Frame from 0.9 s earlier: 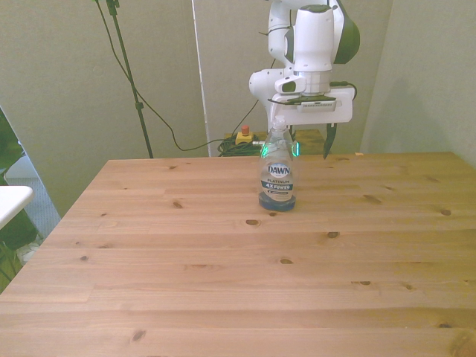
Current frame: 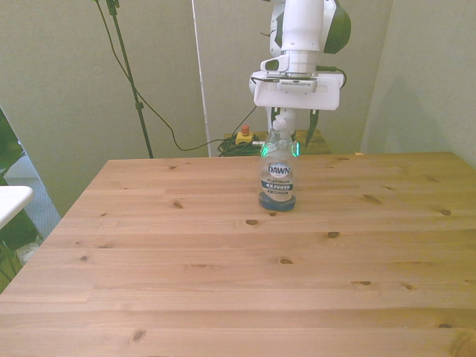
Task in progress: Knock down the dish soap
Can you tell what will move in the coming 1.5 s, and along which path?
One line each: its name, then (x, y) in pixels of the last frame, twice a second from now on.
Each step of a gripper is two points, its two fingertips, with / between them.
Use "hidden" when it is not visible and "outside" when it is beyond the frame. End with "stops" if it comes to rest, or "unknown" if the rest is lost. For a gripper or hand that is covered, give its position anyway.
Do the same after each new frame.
Dawn dish soap bottle: (277, 170) (277, 170) (275, 183) (267, 226)
robot gripper: (273, 145)/(306, 147) (275, 148)/(292, 150) (274, 162)/(277, 162) (252, 184)/(254, 184)

